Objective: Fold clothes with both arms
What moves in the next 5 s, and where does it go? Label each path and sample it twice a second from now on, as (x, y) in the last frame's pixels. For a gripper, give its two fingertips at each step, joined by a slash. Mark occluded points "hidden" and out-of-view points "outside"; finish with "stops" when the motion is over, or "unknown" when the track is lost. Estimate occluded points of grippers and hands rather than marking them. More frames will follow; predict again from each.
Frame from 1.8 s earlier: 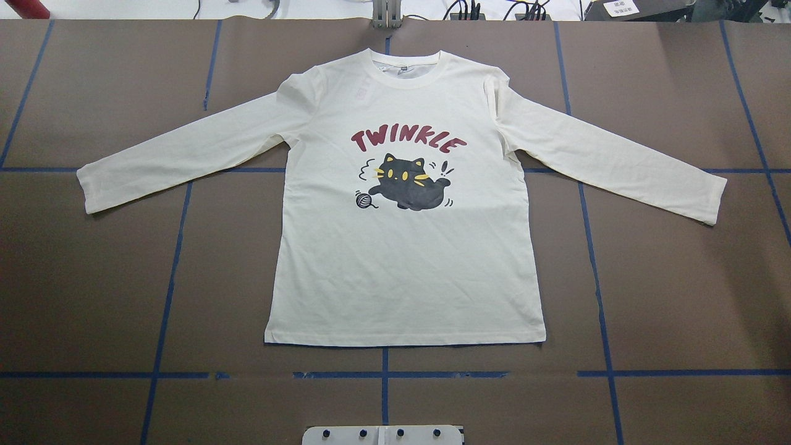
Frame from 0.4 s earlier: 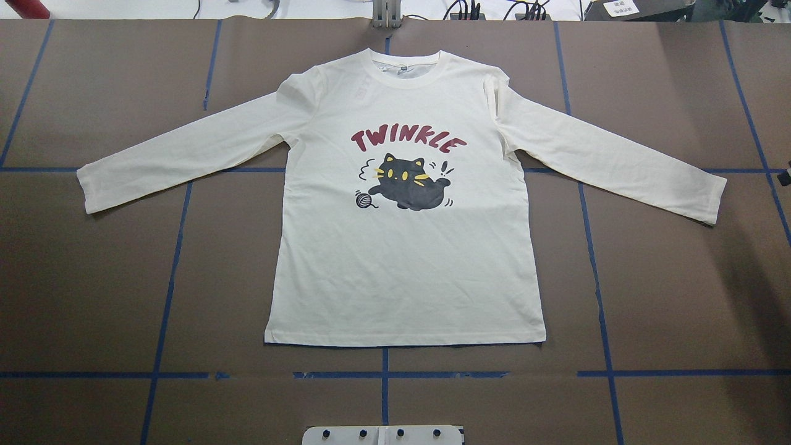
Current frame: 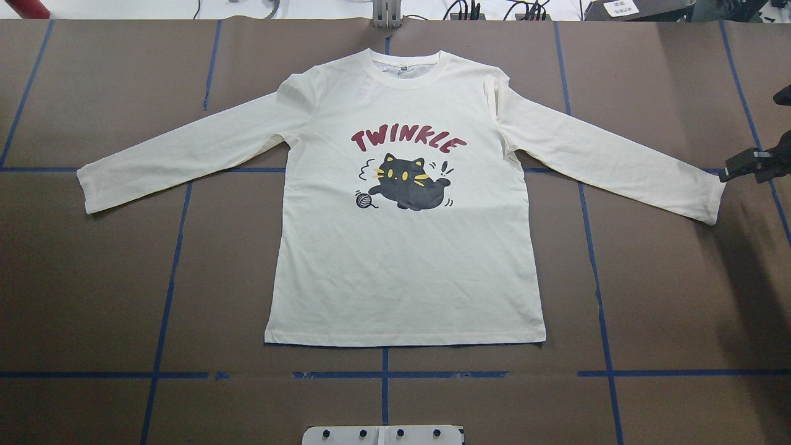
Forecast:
white long-sleeve shirt: (403, 195) (403, 195) (403, 195) (403, 195) (403, 195) (395, 194) (381, 195) (375, 197) stops
robot's left gripper: outside outside outside outside outside outside outside outside outside (17, 184)/(60, 189) (58, 173)/(94, 176)
robot's right gripper: (723, 178)/(759, 178) (712, 184)/(742, 186) (704, 179)/(730, 180) (704, 177)/(725, 178) (711, 178)/(712, 178) (624, 136)/(625, 137) (425, 117)/(425, 117) (306, 149)/(307, 150) (263, 148)/(285, 160) (275, 132)/(319, 161) (370, 152)/(412, 183)

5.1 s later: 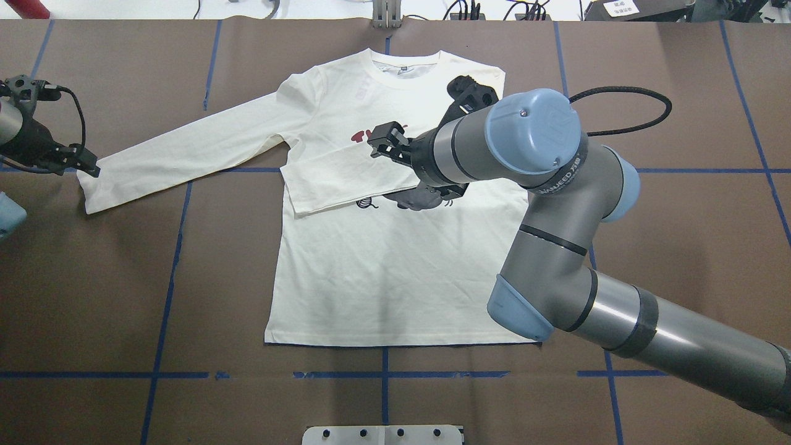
white long-sleeve shirt: (374, 198) (374, 198) (374, 198) (376, 198) (384, 199) (399, 203) (405, 206) stops
robot's left gripper: (63, 173)/(97, 176) (81, 182)/(107, 184) (98, 181)/(102, 182) (111, 165)/(114, 165) (183, 134)/(186, 133) (382, 149)/(384, 148) (485, 188)/(488, 187) (512, 187)/(514, 186) (510, 183)/(520, 177) (480, 189)/(516, 164) (379, 186)/(418, 165)
robot's right gripper: (375, 153)/(417, 184) (385, 158)/(426, 188) (386, 158)/(427, 188) (389, 157)/(430, 188) (462, 161)/(502, 190) (575, 149)/(619, 171) (619, 152)/(664, 170) (627, 158)/(671, 175) (624, 160)/(669, 177) (589, 196)/(633, 215) (544, 261)/(589, 281)

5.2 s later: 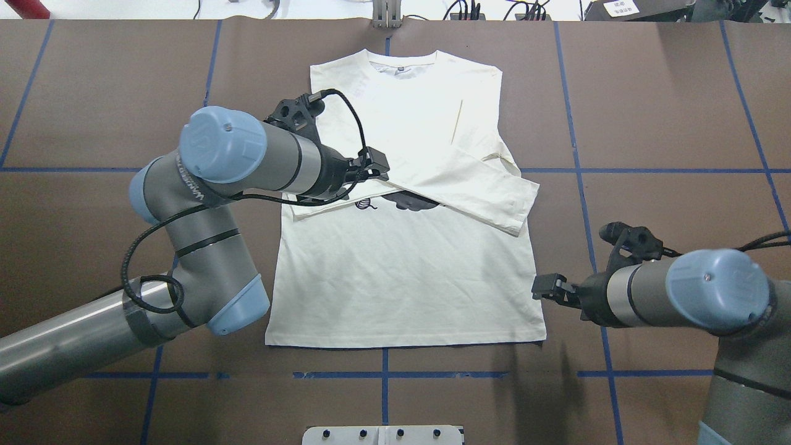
white long-sleeve shirt: (405, 206) (405, 206) (405, 206) (405, 206) (405, 206) (405, 206) (405, 206) (406, 209) (406, 214) (406, 219) (405, 234)
robot's left gripper: (348, 194)/(384, 176) (322, 205)/(357, 188) (318, 206)/(353, 190) (318, 207)/(353, 191) (313, 208)/(348, 192) (276, 254)/(313, 237) (261, 318)/(298, 301) (251, 340)/(287, 325) (262, 341)/(283, 332) (274, 337)/(275, 336) (256, 368)/(257, 367)
robot's right gripper: (536, 295)/(580, 314) (530, 331)/(567, 346) (531, 331)/(565, 346) (532, 333)/(556, 344) (539, 337)/(540, 337) (535, 333)/(535, 333) (536, 332)/(536, 333) (536, 332)/(537, 333) (537, 332)/(538, 333) (538, 333)/(539, 333) (549, 376)/(550, 376)

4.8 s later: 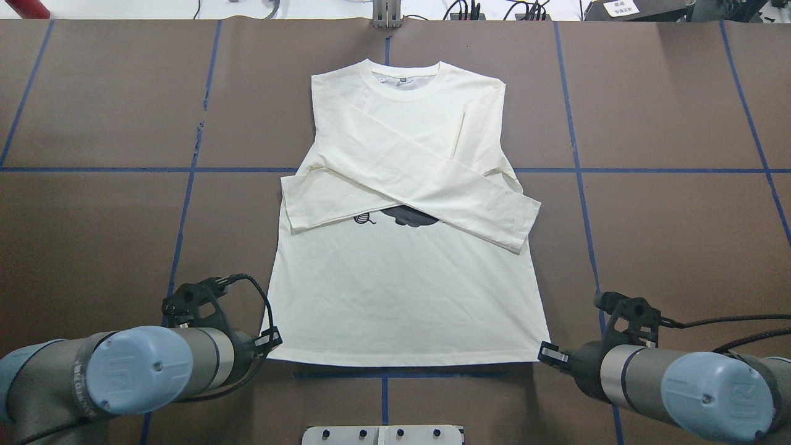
white long-sleeve shirt: (407, 222) (403, 253) (402, 233) (400, 201) (398, 185) (396, 179) stops
robot's left gripper: (264, 348)/(265, 347) (249, 398)/(250, 397) (265, 307)/(266, 307) (266, 190)/(267, 190) (267, 147)/(268, 147) (265, 130)/(266, 130) (267, 127)/(268, 127) (260, 127)/(275, 118) (264, 124)/(284, 112) stops
robot's right gripper: (546, 355)/(547, 355) (557, 391)/(558, 391) (542, 307)/(543, 308) (530, 209)/(531, 210) (509, 147)/(510, 148) (508, 126)/(509, 126) (508, 121)/(509, 121) (499, 115)/(511, 119) (502, 121)/(525, 131) (517, 187)/(547, 205) (507, 212)/(536, 232)

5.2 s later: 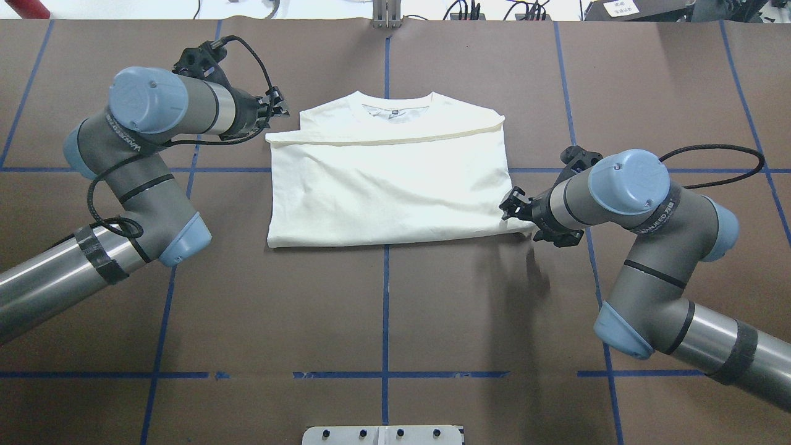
white long-sleeve shirt: (394, 174) (394, 174) (395, 176) (442, 236) (465, 279) (470, 300) (470, 300) (470, 300) (470, 300) (470, 300) (433, 265)
robot's left gripper: (268, 125)/(286, 114) (267, 125)/(285, 113) (264, 125)/(282, 114) (267, 114)/(286, 102) (295, 136)/(318, 119) (311, 225)/(338, 200) (313, 288)/(337, 269) (323, 286)/(344, 270) (325, 282)/(343, 268) (325, 273)/(329, 271) (311, 231)/(312, 230)
robot's right gripper: (505, 217)/(535, 236) (509, 226)/(525, 236) (516, 232)/(518, 233) (542, 325)/(544, 326) outside (520, 347)/(569, 376) (524, 274)/(568, 306) (525, 273)/(567, 305) (523, 275)/(566, 306) stops

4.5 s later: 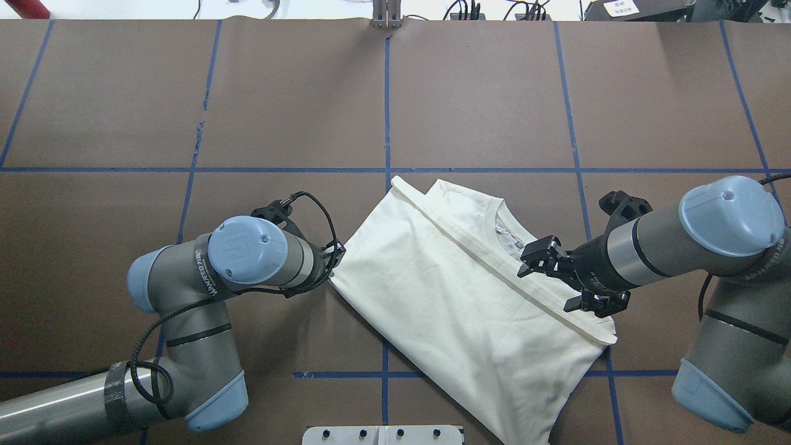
white long-sleeve shirt: (470, 300) (430, 262) (392, 225) (374, 195) stops
robot's left gripper: (325, 272)/(328, 270) (309, 224)/(310, 224) (309, 105)/(310, 104) (302, 75)/(310, 70) (265, 112)/(285, 97) (258, 117)/(279, 102) stops
robot's right gripper: (520, 274)/(563, 305) (518, 275)/(561, 306) (511, 272)/(554, 303) (486, 262)/(528, 293) (433, 244)/(475, 267) (416, 250)/(462, 255) (407, 260)/(452, 253) (408, 268)/(452, 258) (423, 270)/(467, 258) (479, 274)/(522, 256) (460, 277)/(507, 266)

